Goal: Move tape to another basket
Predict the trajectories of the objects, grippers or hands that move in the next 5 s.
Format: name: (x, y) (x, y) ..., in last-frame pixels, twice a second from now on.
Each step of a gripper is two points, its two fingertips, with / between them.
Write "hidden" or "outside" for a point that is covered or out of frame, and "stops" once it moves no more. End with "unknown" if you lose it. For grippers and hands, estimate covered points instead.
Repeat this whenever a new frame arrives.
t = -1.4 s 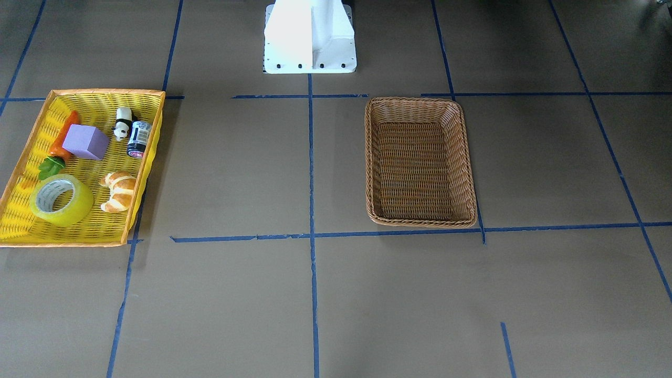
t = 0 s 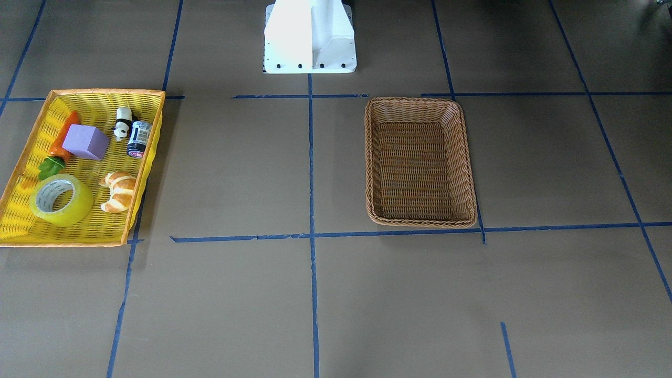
robot's left gripper: outside outside outside outside outside outside outside outside outside outside outside/(657, 113)
robot's right gripper: outside outside (26, 188)/outside (35, 191)/outside (46, 204)/(4, 223) (56, 204)/(15, 223) (62, 203)/(27, 220) (51, 208)/(43, 212) (49, 207)/(41, 211) (44, 205)/(36, 208) (66, 204)/(60, 206)

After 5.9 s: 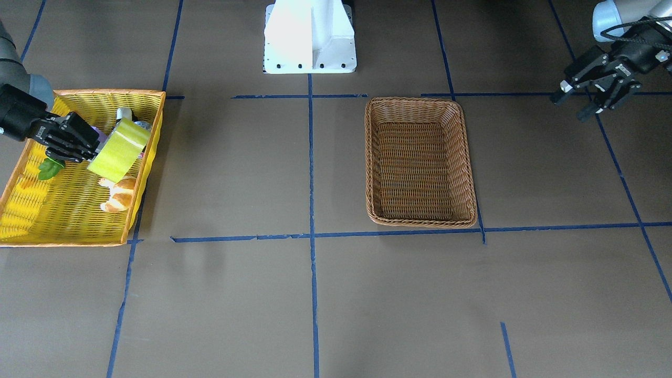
yellow tape roll: (119, 150) (149, 102) (174, 61) (191, 33) (221, 6) hidden hidden hidden hidden hidden hidden
robot's left gripper: (578, 122)/(554, 107) (495, 88)/(476, 67) (429, 45)/(411, 13) (368, 4)/outside outside outside outside outside outside outside outside
robot's right gripper: (118, 162)/(115, 166) (152, 117)/(149, 122) (179, 74)/(177, 81) (203, 36)/(202, 44) (231, 6)/(231, 16) outside outside outside outside outside outside

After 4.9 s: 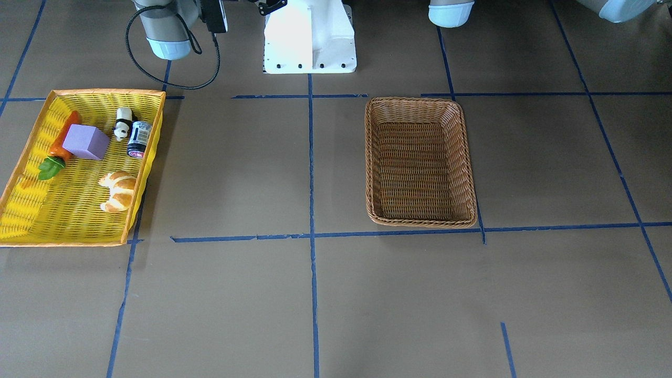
yellow tape roll: hidden hidden hidden hidden hidden hidden hidden hidden (352, 16) (370, 54) (390, 85)
robot's left gripper: outside outside outside outside outside outside outside outside outside (349, 55)/(346, 49) (365, 98)/(360, 96)
robot's right gripper: outside outside outside outside outside outside outside outside outside/(267, 36) (240, 66)/(219, 92) (197, 104)/(166, 121)

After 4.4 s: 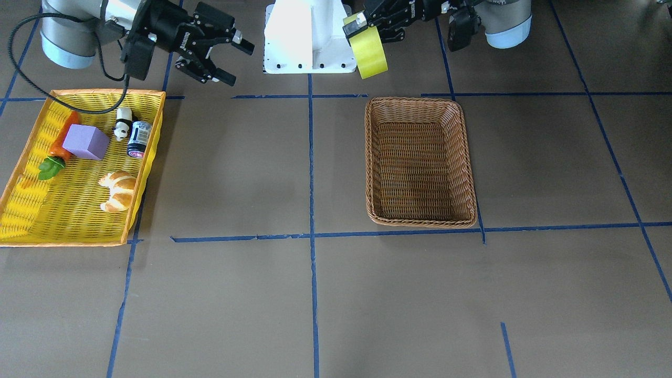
yellow tape roll: (365, 46) (385, 77) (405, 108) (418, 134) (421, 149) (419, 154) stops
robot's left gripper: (347, 42)/(345, 36) (360, 89)/(355, 85) (384, 119)/(378, 118) (403, 136)/(396, 136) (403, 152)/(396, 152) (416, 149)/(391, 149) (483, 143)/(445, 135) (615, 148)/(572, 135) outside/(668, 124) outside outside
robot's right gripper: (253, 53)/(236, 82) (204, 96)/(176, 115) (172, 115)/(133, 128) (133, 123)/(89, 138) (127, 123)/(82, 138) (125, 122)/(79, 138) (75, 127)/(28, 144) outside outside outside outside

